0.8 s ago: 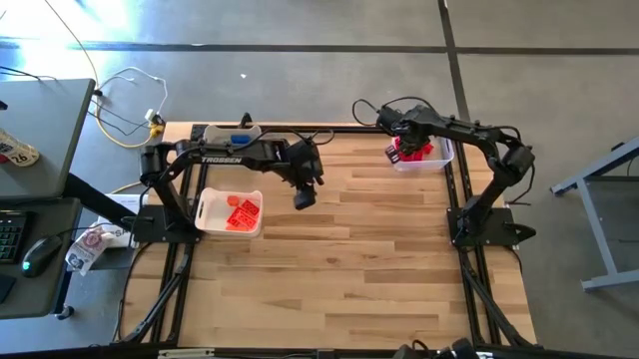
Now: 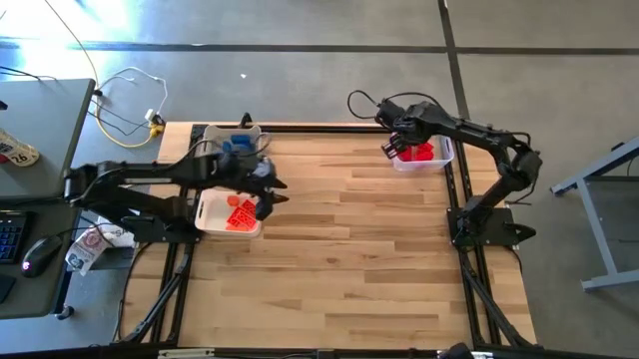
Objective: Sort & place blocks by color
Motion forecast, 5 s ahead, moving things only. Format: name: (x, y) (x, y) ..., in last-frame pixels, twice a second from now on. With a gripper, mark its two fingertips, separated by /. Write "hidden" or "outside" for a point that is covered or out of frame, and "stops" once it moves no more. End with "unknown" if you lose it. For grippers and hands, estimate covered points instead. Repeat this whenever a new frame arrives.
robot's left gripper: (288, 188)/(290, 199) (272, 192)/(273, 203) (260, 199)/(261, 211) (257, 200)/(257, 212) stops
robot's right gripper: (404, 144)/(415, 136) (378, 156)/(387, 146) (382, 185)/(388, 175) (385, 202)/(388, 190) (397, 219)/(394, 205) (396, 218)/(395, 204) (394, 205)/(396, 193) stops

